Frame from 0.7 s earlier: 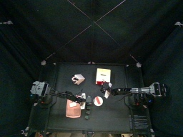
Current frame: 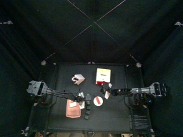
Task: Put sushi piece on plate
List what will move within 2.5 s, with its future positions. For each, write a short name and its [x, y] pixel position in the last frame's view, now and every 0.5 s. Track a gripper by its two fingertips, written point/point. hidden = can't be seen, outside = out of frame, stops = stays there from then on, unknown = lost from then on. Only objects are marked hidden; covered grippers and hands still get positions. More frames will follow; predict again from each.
robot's left gripper: [88, 101]/[88, 105] [84, 101]/[85, 105] [76, 105]/[79, 108] [69, 111]/[72, 113] stops

